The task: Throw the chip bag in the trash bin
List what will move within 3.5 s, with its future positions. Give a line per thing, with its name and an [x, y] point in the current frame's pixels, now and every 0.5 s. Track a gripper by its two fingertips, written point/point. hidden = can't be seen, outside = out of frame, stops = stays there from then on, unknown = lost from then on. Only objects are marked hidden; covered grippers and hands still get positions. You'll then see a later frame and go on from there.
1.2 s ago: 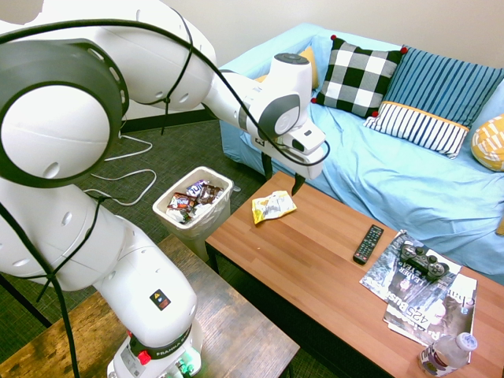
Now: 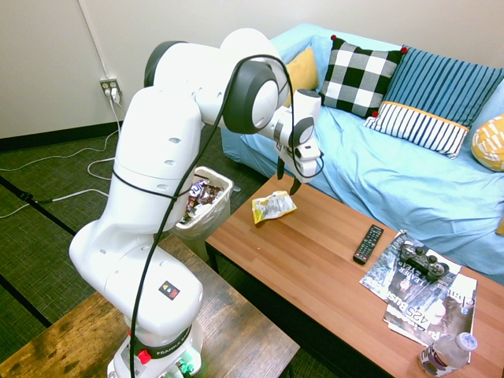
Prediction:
yellow and white chip bag: [272, 206] [272, 206] [272, 206] [272, 206] [271, 206] [261, 202] [232, 193] [203, 183]
gripper: [291, 191]/[280, 177] [288, 200]/[278, 187] [286, 207]/[276, 195] [285, 208]/[274, 194] [282, 203]/[276, 195] [278, 184]/[276, 183] [228, 164]/[228, 164] [195, 163]/[195, 163]

